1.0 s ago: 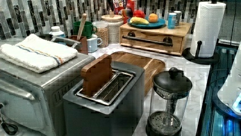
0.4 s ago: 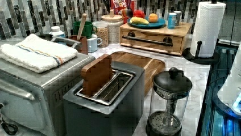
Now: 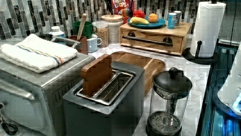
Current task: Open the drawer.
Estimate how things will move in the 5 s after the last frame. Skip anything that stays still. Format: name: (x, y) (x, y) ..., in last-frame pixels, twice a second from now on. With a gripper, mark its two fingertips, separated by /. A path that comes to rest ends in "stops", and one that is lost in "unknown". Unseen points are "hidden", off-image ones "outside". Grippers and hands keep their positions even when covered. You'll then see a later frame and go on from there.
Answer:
black robot gripper: (114, 14)/(131, 10) (120, 18)/(134, 13) (131, 18)/(145, 15) (134, 20)/(144, 16) (138, 23)/(145, 18) (143, 29)/(149, 24) (145, 40)/(151, 33) (147, 48)/(152, 40) (146, 50)/(152, 42) (141, 52)/(150, 45) (138, 52)/(149, 45)

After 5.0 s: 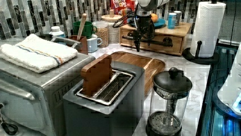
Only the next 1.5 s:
wooden drawer with black handle: (152, 39) (149, 42) (144, 48) (142, 50)
black robot gripper: (138, 52)/(149, 45) (130, 55)/(142, 48) (120, 62)/(131, 53) (118, 63)/(130, 55)

